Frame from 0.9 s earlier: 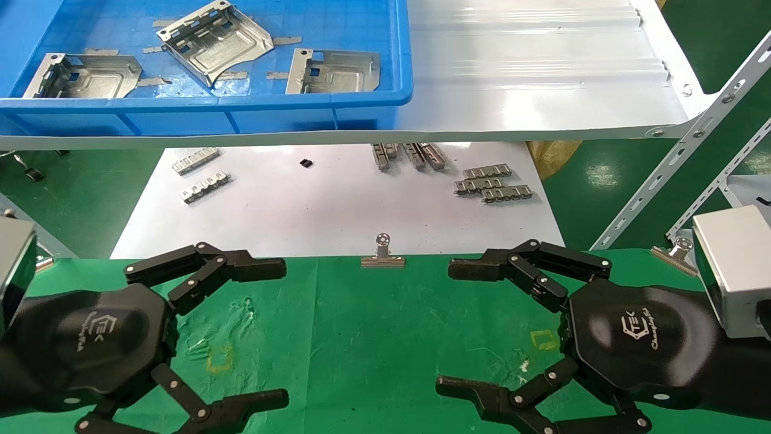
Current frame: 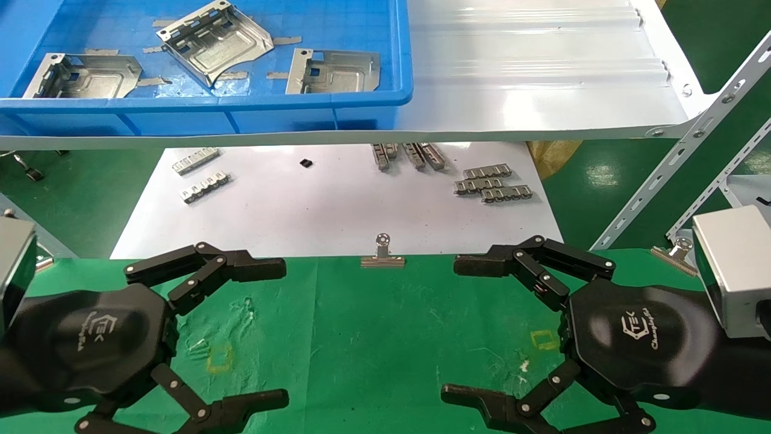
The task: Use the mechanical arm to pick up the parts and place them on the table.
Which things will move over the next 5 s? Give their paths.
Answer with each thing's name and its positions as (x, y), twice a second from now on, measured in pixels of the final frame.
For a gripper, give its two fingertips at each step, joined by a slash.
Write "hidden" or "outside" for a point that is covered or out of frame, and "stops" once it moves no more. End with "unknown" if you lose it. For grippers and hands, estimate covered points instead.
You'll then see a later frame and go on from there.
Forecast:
left gripper: (284, 268)/(287, 398) (284, 268)/(287, 398) (284, 268)/(287, 398) (284, 268)/(287, 398) (284, 268)/(287, 398) (284, 268)/(287, 398) (284, 268)/(287, 398) (285, 268)/(287, 398) (287, 268)/(290, 398) (294, 54)/(301, 96) (248, 0)/(256, 19)
right gripper: (454, 264)/(442, 392) (454, 264)/(442, 392) (454, 264)/(442, 392) (453, 265)/(441, 390) (448, 270)/(436, 384) (438, 288)/(429, 358) (428, 307)/(424, 332) stops

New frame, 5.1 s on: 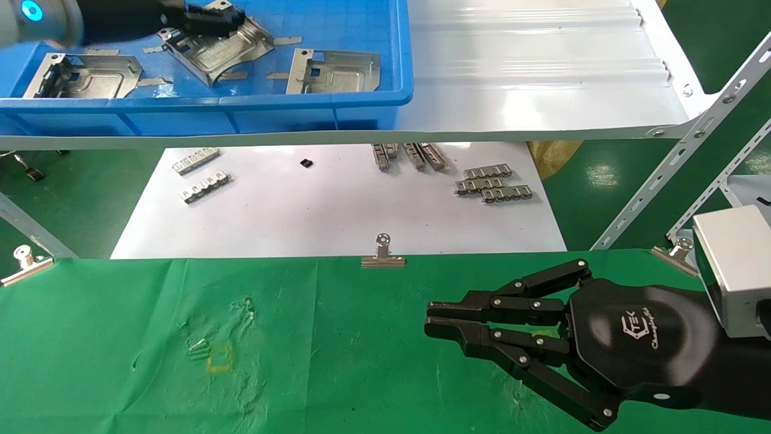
stamped metal bracket: (216, 42) (216, 42) (210, 41) (239, 19) (278, 75) (276, 192) (241, 290) (228, 336) (231, 346) stops
left gripper: (236, 0)/(245, 18) (229, 0)/(241, 31) (213, 8)/(214, 17) (229, 0)/(231, 0) (295, 20)/(298, 27) (306, 122)/(309, 140) (272, 240)/(272, 255) (255, 291)/(254, 315) (250, 297)/(249, 338) (242, 287)/(243, 350) (251, 274)/(256, 355)
right gripper: (428, 310)/(424, 328) (434, 288)/(425, 353) (448, 270)/(435, 382) (454, 264)/(442, 392) stops

